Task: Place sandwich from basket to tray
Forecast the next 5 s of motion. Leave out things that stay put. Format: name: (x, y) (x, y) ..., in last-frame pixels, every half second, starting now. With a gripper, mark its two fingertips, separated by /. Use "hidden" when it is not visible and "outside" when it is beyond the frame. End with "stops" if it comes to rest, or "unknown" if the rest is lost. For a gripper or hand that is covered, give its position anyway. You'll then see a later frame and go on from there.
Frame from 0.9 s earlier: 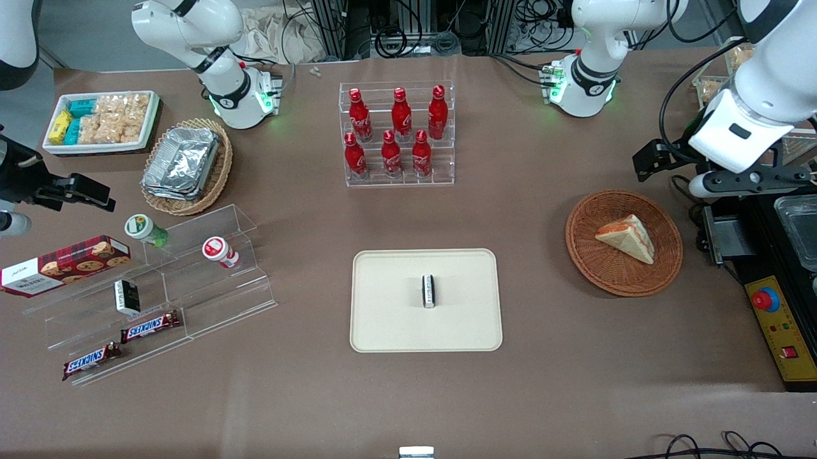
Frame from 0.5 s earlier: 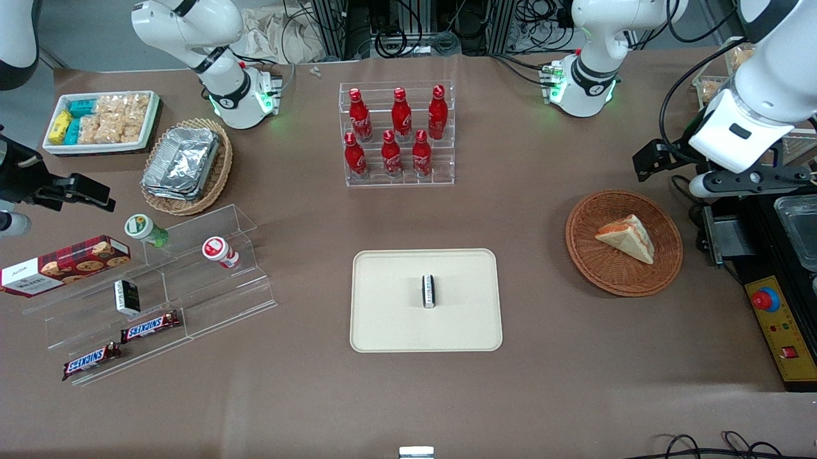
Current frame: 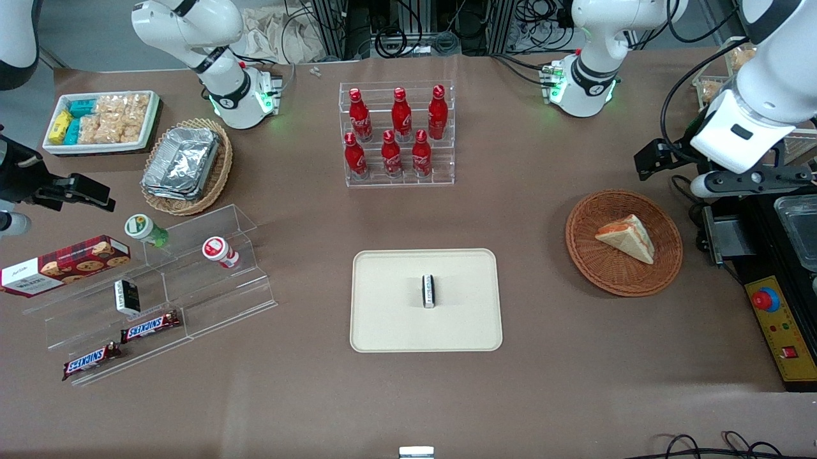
triangular sandwich: (627, 237) (627, 237) (627, 237) (627, 237) (627, 237) (627, 237) (627, 237) (630, 238) (634, 240) (631, 241) (567, 253)
gripper: (642, 177)/(695, 172) (656, 178)/(703, 162) (642, 198)/(679, 175) (643, 219)/(670, 195) (640, 233)/(660, 206) (625, 245)/(642, 218) (620, 248)/(635, 222) (621, 244)/(628, 233) (632, 239)/(636, 233) (624, 233)/(631, 229) (554, 232)/(563, 232)

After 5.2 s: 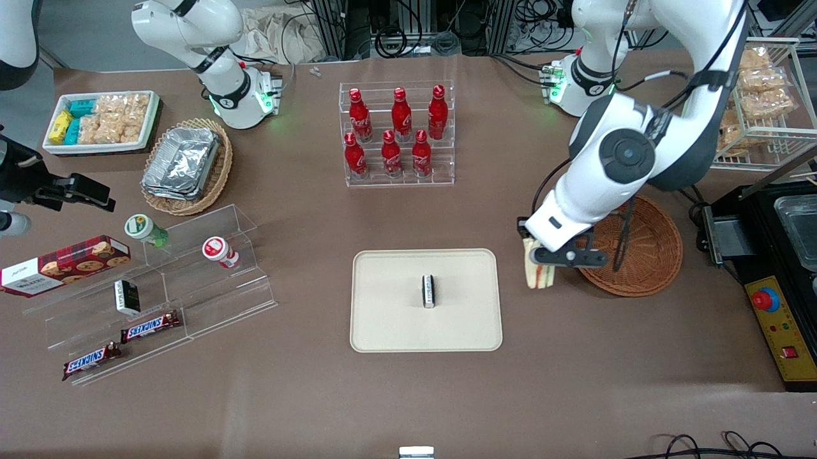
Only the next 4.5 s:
triangular sandwich: (540, 259) (505, 288) (483, 299) stops
gripper: (531, 242)/(539, 242) (498, 270)/(506, 271) (477, 285)/(484, 286) (475, 292)/(482, 293) (463, 291)/(493, 294) (461, 286)/(499, 288) (523, 251)/(569, 251) (606, 221)/(657, 218) (674, 183)/(724, 178) (672, 179)/(721, 170)

